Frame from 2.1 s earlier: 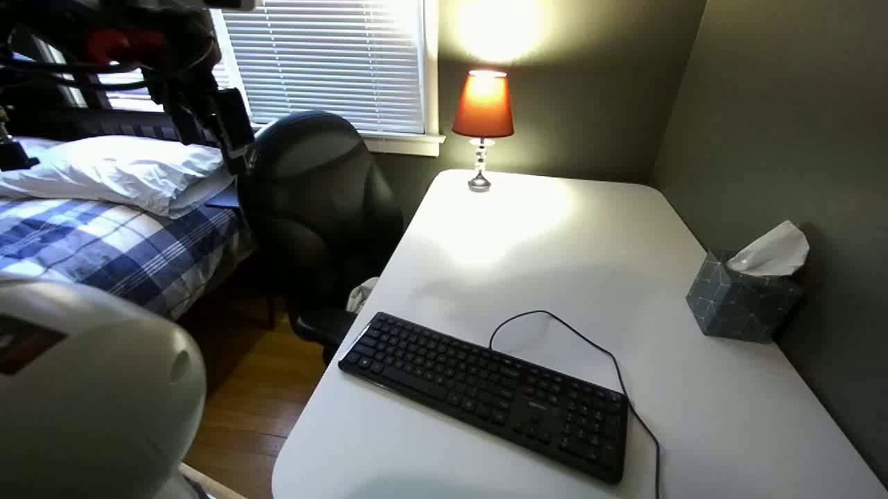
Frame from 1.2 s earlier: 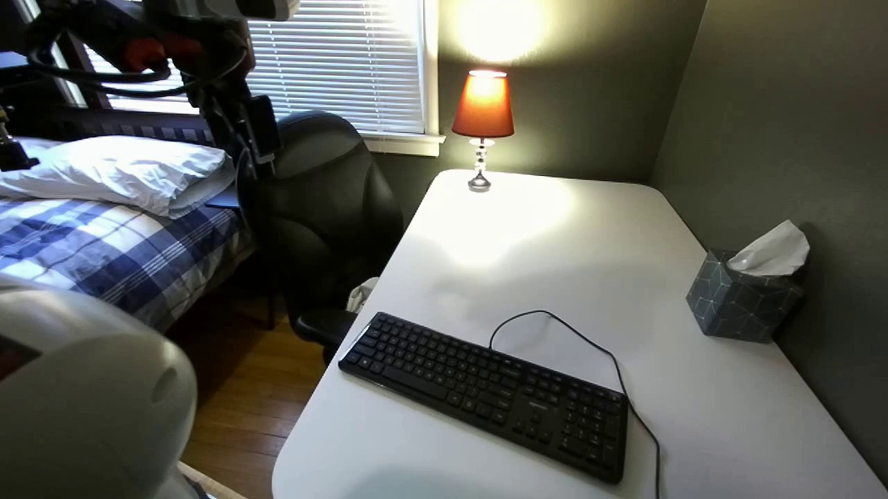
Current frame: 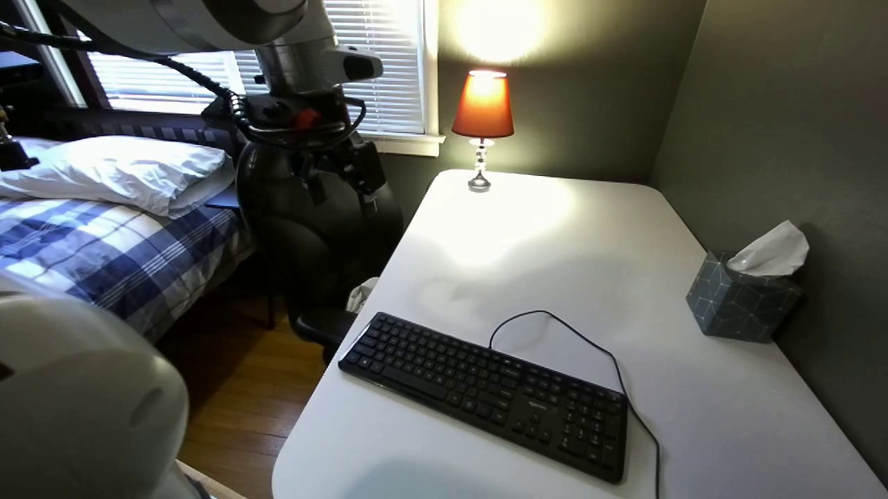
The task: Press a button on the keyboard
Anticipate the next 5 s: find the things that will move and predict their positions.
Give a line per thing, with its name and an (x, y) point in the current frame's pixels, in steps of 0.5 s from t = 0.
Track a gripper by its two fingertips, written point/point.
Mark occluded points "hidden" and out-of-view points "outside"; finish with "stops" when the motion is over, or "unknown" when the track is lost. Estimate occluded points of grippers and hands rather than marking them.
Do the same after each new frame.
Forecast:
gripper: (370, 214)/(325, 204) (370, 213)/(324, 203) (378, 252)/(330, 240) (383, 284)/(342, 275) (372, 299)/(359, 297) (366, 308)/(366, 308) (378, 312)/(378, 312) (383, 322)/(383, 322) (386, 330)/(386, 330) (388, 335)/(387, 335) (389, 338)/(388, 338)

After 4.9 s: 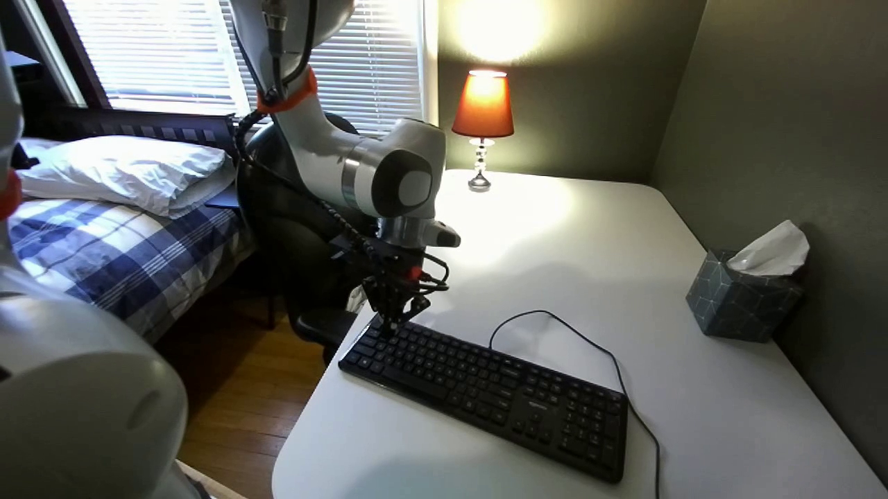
gripper: (389, 338)/(388, 338) (389, 340)/(389, 340) (392, 341)/(392, 340) (391, 343)/(391, 342) (392, 342)/(391, 342) (392, 342)/(391, 342) (392, 342)/(391, 342) (393, 337)/(393, 337) (401, 331)/(385, 324) (410, 326)/(373, 308) (410, 321)/(370, 303)

